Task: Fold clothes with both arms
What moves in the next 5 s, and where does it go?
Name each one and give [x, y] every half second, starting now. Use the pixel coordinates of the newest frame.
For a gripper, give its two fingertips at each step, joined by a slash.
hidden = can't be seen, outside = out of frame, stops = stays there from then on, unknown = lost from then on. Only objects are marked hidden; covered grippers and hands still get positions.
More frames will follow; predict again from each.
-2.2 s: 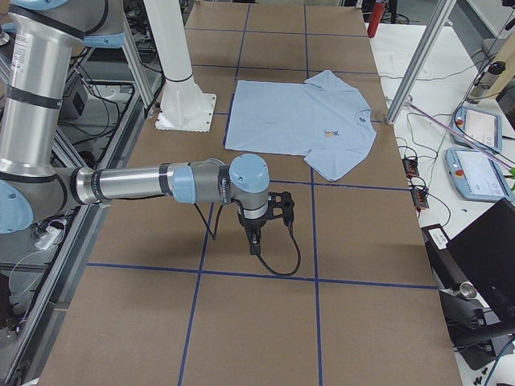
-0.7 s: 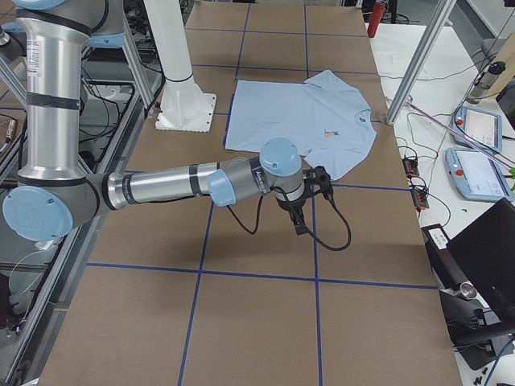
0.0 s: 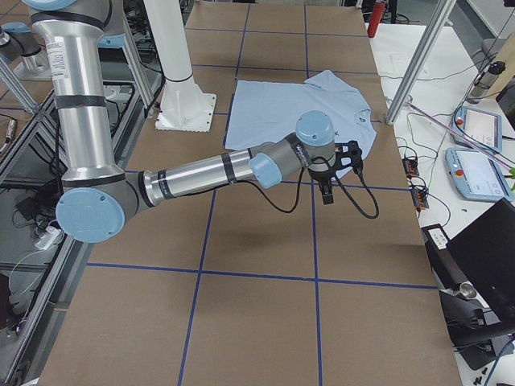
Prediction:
robot's left gripper: outside outside outside outside outside outside outside outside outside outside [336, 8]/[329, 15]
robot's right gripper: [327, 170]/[332, 194] [337, 159]/[338, 177] [336, 169]/[338, 183] [334, 173]/[335, 183] [335, 179]/[335, 179] [341, 160]/[341, 160] [337, 132]/[337, 132] [332, 124]/[332, 124] [341, 108]/[340, 119] [361, 112]/[364, 128] [376, 146]/[385, 166]

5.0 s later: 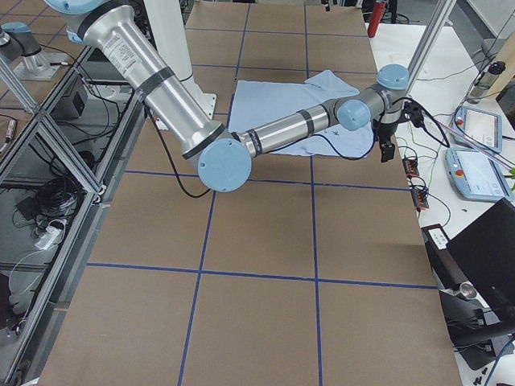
robot's left gripper: [335, 7]/[329, 13] [340, 32]/[338, 37] [338, 53]/[337, 58] [331, 65]/[330, 70] [329, 69]/[328, 74] [328, 71]/[327, 74] [329, 73]/[329, 73] [329, 79]/[329, 79] [326, 93]/[326, 93] [327, 95]/[327, 97] [326, 88]/[325, 96]
robot's right gripper: [376, 144]/[384, 163] [377, 169]/[388, 192] [372, 177]/[382, 199] [369, 181]/[379, 204] [369, 181]/[379, 204] [368, 181]/[378, 204] [368, 181]/[378, 204] [368, 181]/[377, 204] [367, 180]/[377, 203] [364, 178]/[374, 201] [350, 161]/[357, 183]

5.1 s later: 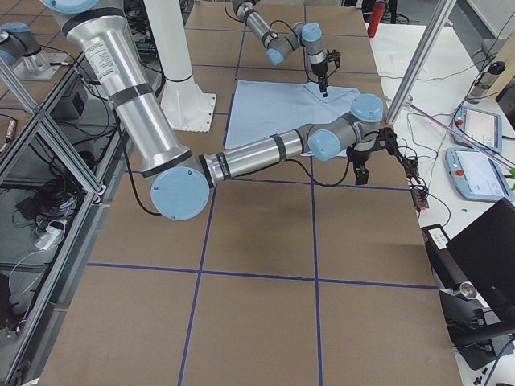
robot's left gripper: [324, 86]/[323, 95] [309, 76]/[306, 84] [282, 70]/[278, 77] [258, 72]/[256, 79] [249, 76]/[247, 83] [245, 79]/[243, 85] [242, 81]/[240, 86] [241, 83]/[240, 85] [241, 83]/[241, 83] [241, 81]/[241, 81] [244, 80]/[244, 80]
robot's right gripper: [344, 157]/[349, 178] [300, 136]/[298, 154] [256, 124]/[248, 140] [244, 122]/[234, 138] [244, 121]/[234, 138] [244, 121]/[234, 138] [244, 121]/[234, 137] [244, 121]/[234, 137] [243, 123]/[233, 138] [235, 132]/[226, 145] [229, 140]/[221, 151]

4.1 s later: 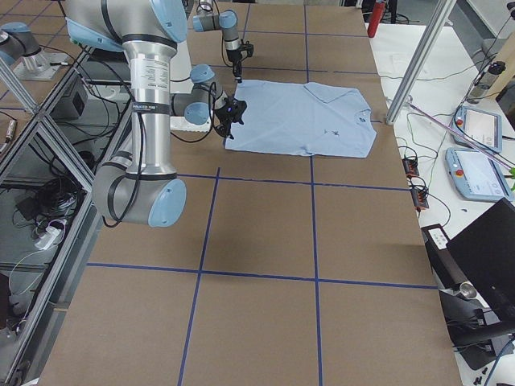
light blue t-shirt: [301, 119] [301, 119] [300, 118] [300, 118] [300, 118] [294, 118] [284, 117] [273, 116] [278, 117] [287, 120] [295, 121]
robot's left gripper: [241, 83]/[240, 83] [241, 81]/[241, 81] [244, 80]/[244, 80] [244, 80]/[244, 80] [244, 80]/[244, 80] [244, 80]/[244, 80] [241, 77]/[241, 78] [223, 56]/[223, 56] [238, 48]/[238, 48] [280, 50]/[279, 50] [304, 60]/[304, 60]
robot's right gripper: [241, 125]/[232, 139] [233, 135]/[224, 148] [228, 141]/[221, 151] [227, 144]/[222, 151] [227, 146]/[223, 152] [229, 146]/[229, 146] [225, 137]/[225, 137] [207, 115]/[207, 115] [229, 109]/[229, 110] [265, 111]/[265, 111] [290, 123]/[290, 123]

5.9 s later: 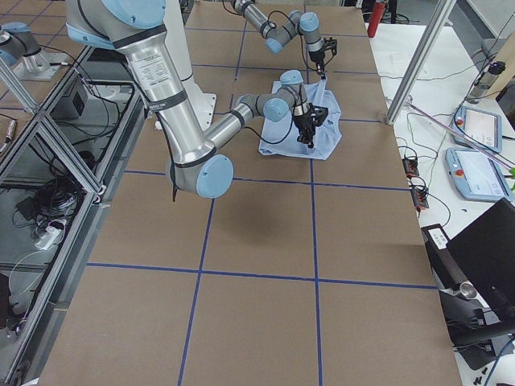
light blue t-shirt: [300, 121] [300, 121] [300, 121] [300, 121] [300, 121] [300, 121] [300, 121] [300, 121] [302, 120] [308, 113] [313, 106]
robot's left gripper: [323, 78]/[323, 79] [324, 82]/[323, 82] [323, 82]/[323, 83] [325, 75]/[323, 85] [315, 68]/[312, 77] [287, 73]/[283, 80] [279, 81]/[278, 85] [279, 82]/[277, 86] [278, 84]/[277, 85] [278, 84]/[278, 84] [310, 69]/[310, 69]
robot's right gripper: [311, 147]/[311, 147] [312, 148]/[312, 148] [313, 146]/[313, 147] [321, 142]/[318, 150] [327, 137]/[323, 152] stops

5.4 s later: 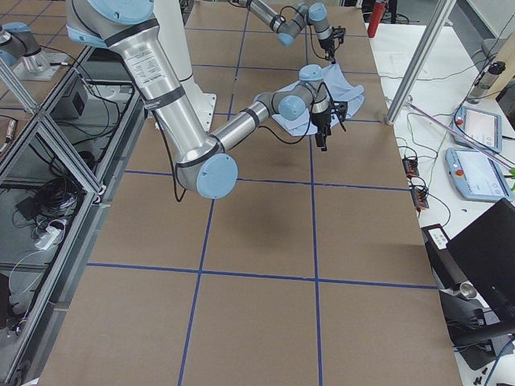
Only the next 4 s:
robot's left gripper: [336, 64]/[336, 64] [350, 64]/[350, 64] [352, 56]/[349, 63] [350, 51]/[345, 61] stops
robot's right gripper: [328, 136]/[325, 150] [328, 133]/[324, 148] [324, 122]/[319, 136] [318, 114]/[311, 125] [311, 113]/[305, 122] [302, 116]/[298, 124] [299, 121]/[296, 127] [298, 124]/[298, 125] [295, 127]/[295, 127]

